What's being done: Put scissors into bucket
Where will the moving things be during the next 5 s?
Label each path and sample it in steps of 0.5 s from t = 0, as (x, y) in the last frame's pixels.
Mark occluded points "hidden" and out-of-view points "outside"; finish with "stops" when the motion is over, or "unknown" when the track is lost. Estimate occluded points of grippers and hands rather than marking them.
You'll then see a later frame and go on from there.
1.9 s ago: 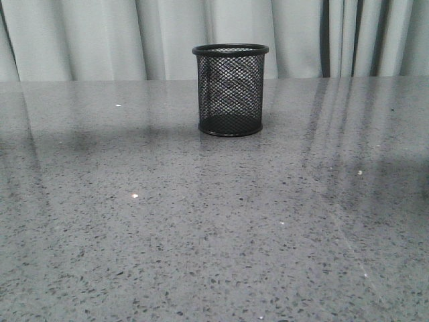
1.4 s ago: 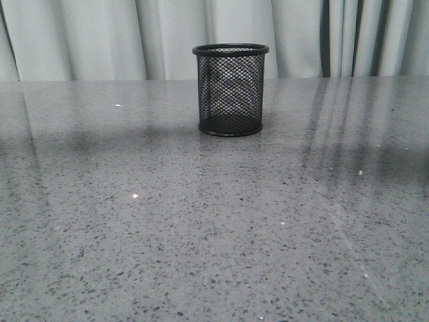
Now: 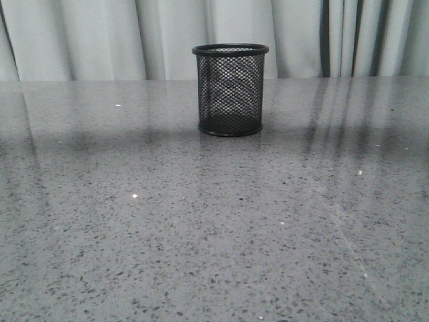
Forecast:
grey and orange scissors: hidden hidden hidden hidden hidden hidden hidden (245, 27) (247, 32) (251, 41) (255, 50)

